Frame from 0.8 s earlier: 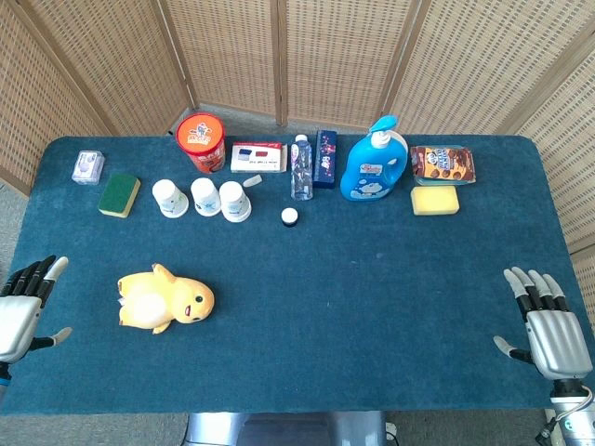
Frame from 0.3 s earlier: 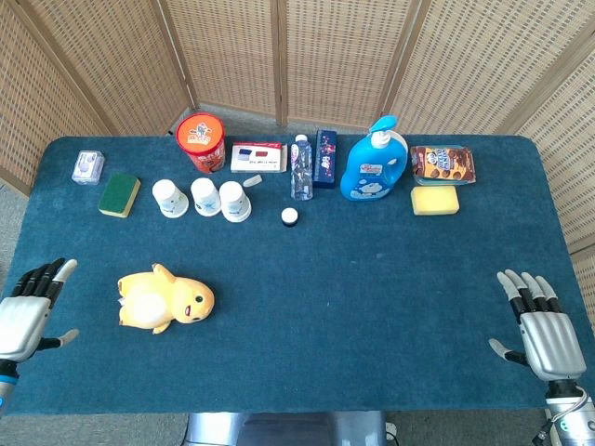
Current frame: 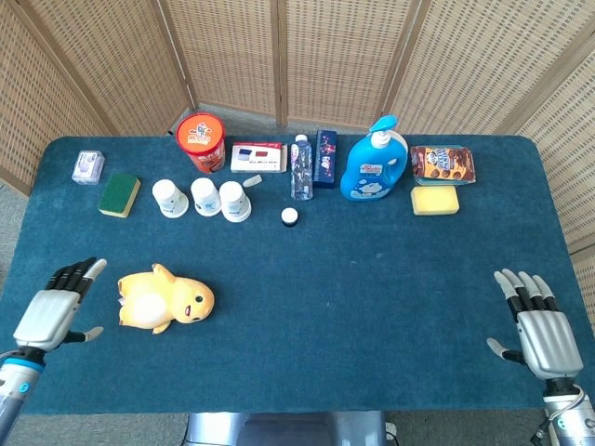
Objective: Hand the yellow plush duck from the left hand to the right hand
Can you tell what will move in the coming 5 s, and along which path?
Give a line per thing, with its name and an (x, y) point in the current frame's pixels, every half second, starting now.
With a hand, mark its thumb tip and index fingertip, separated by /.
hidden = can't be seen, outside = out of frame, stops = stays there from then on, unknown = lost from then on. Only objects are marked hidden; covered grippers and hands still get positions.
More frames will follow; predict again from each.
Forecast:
yellow plush duck: (165, 299) (168, 300) (173, 303) (188, 296) (229, 297) (274, 292) (313, 289) (336, 290) (343, 295) (342, 297) (341, 300)
left hand: (101, 329)/(105, 261) (133, 330)/(146, 264) (145, 330)/(156, 278) (157, 324)/(165, 269) (196, 321)/(206, 267) (241, 315)/(251, 261) (279, 313)/(291, 257) (303, 313)/(316, 258) (308, 313)/(329, 263) (306, 310)/(333, 266) (306, 309)/(332, 268)
right hand: (488, 339)/(496, 272) (489, 339)/(496, 272) (487, 339)/(496, 272) (469, 346)/(472, 277) (422, 338)/(419, 264) (400, 328)/(392, 254) (388, 326)/(377, 252) (377, 330)/(364, 258) (369, 330)/(359, 279) (366, 327)/(359, 288) (363, 331)/(359, 295)

